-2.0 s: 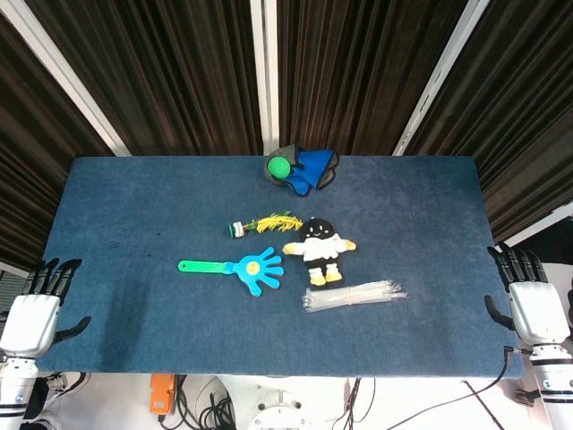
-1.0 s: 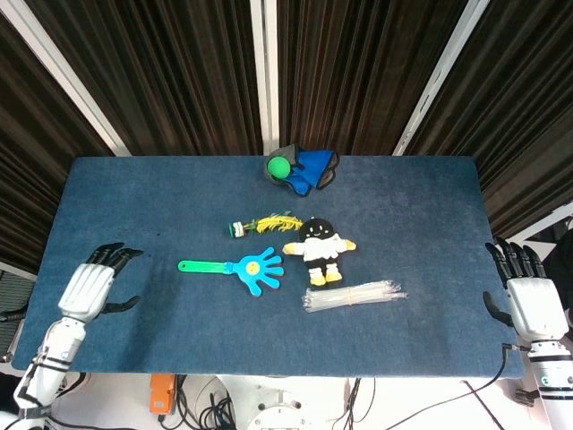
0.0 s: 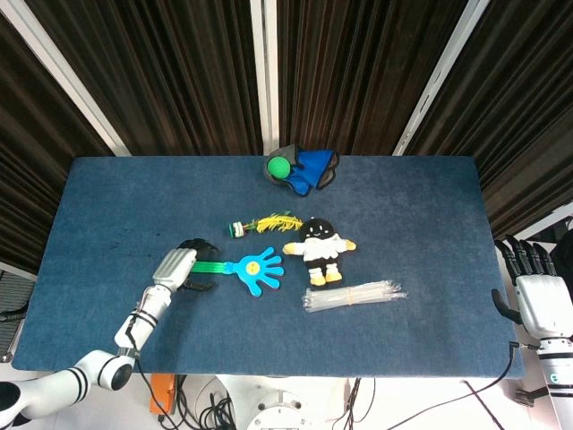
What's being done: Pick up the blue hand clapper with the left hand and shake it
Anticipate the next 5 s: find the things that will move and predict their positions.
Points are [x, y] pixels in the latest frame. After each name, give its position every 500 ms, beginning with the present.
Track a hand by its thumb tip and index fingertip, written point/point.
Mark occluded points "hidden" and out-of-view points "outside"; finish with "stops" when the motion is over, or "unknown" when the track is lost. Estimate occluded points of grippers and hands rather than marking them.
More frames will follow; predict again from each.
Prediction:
blue hand clapper with green handle: [238, 270] [238, 270] [238, 270] [236, 268] [230, 260] [227, 261] [226, 253] [226, 248] [225, 244] [210, 229] [147, 185]
left robot hand: [215, 285]/[219, 252] [220, 281]/[225, 256] [220, 280]/[226, 257] [214, 279]/[221, 259] [207, 273]/[213, 257] [200, 271]/[206, 256] [201, 268]/[206, 254] [204, 266]/[207, 251] [208, 264]/[205, 249] [204, 256]/[197, 244] [172, 232]/[162, 222]

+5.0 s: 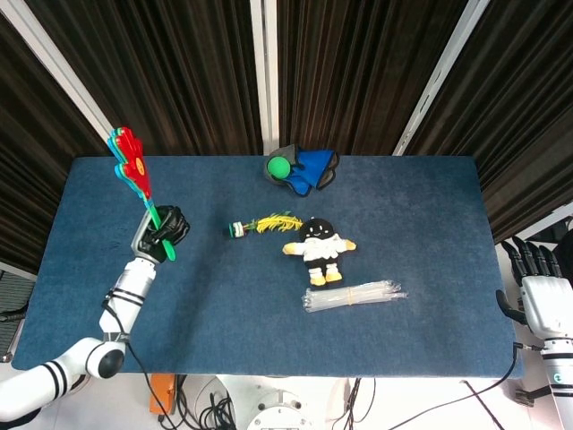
blue hand clapper with green handle: [142, 182] [191, 204] [216, 243] [200, 206] [218, 231] [202, 221] [168, 184] [222, 247] [217, 220] [165, 166] [211, 224]
left robot hand: [170, 230]/[159, 220] [190, 229]/[176, 230] [195, 256]/[193, 246] [197, 238]/[183, 233] [206, 258]/[196, 248] [193, 249]/[186, 238] [180, 226]/[170, 216] [198, 262]/[196, 250] [199, 246]/[194, 234] [184, 217]/[172, 208] [195, 251]/[189, 241]

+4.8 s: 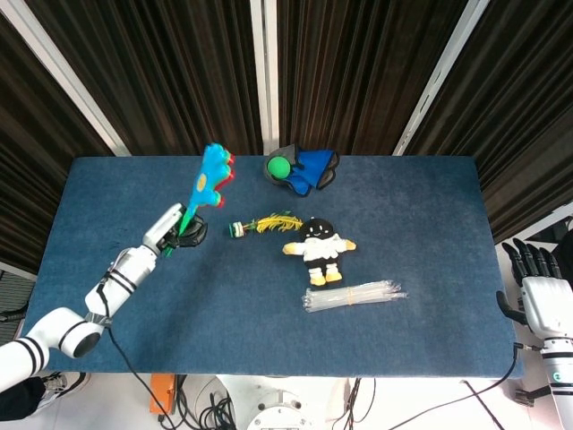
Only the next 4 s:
blue hand clapper with green handle: [204, 187] [218, 266] [209, 205] [177, 185] [210, 263] [205, 246] [200, 256] [205, 263] [209, 269]
left robot hand: [201, 233]/[187, 224] [189, 272]/[191, 261] [201, 238]/[186, 233] [179, 228]/[167, 222] [181, 271]/[183, 259] [182, 261]/[181, 247] [176, 269]/[188, 247] [144, 276]/[147, 234] [118, 282]/[115, 223]

